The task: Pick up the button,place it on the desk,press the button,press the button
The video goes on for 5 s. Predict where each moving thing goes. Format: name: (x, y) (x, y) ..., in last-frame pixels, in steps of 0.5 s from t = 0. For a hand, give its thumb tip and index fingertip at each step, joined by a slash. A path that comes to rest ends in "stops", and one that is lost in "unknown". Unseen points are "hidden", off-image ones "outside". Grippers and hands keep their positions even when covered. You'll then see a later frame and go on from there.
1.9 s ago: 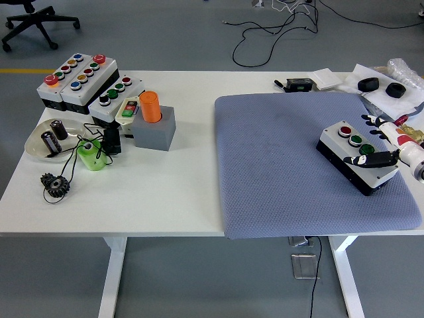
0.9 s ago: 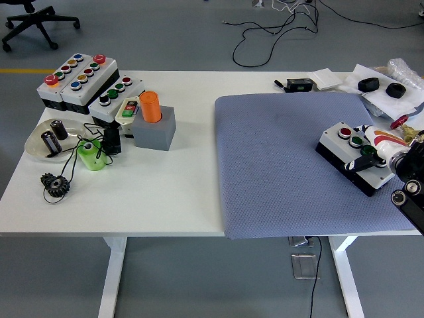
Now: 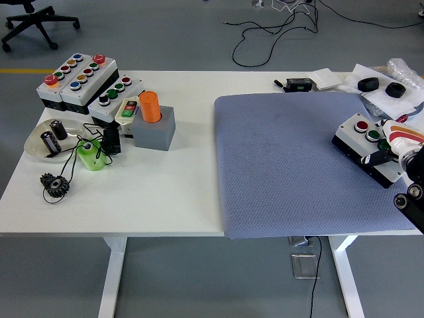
white and black button box: (370, 150) (344, 134) (312, 165) (300, 176) (302, 177) (307, 181) (309, 182) (306, 179) stops
white five-fingered robot hand: (362, 161)/(376, 124) (333, 151)/(346, 107) (312, 183)/(300, 140) (301, 194)/(282, 153) (304, 195)/(282, 155) (310, 198)/(286, 159) (312, 198)/(289, 159) (307, 191)/(282, 150) (301, 184)/(276, 140) (313, 139)/(308, 89) (315, 148)/(299, 135)

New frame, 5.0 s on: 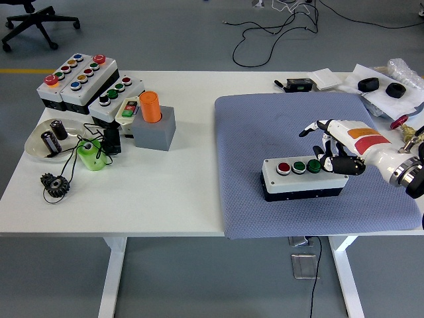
white five-fingered robot hand: (315, 148)/(299, 135) (305, 170)/(288, 159) (309, 174)/(293, 163) (309, 178)/(294, 166) (314, 170)/(297, 161) (315, 172)/(299, 164) (317, 172)/(301, 163) (313, 173)/(297, 163) (307, 174)/(292, 164) (304, 178)/(289, 169) (306, 169)/(290, 159)

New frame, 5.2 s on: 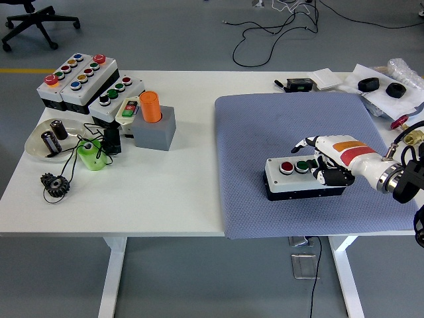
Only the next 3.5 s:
white five-fingered robot hand: (309, 162)/(292, 152) (358, 117)/(346, 100) outside outside outside outside outside outside

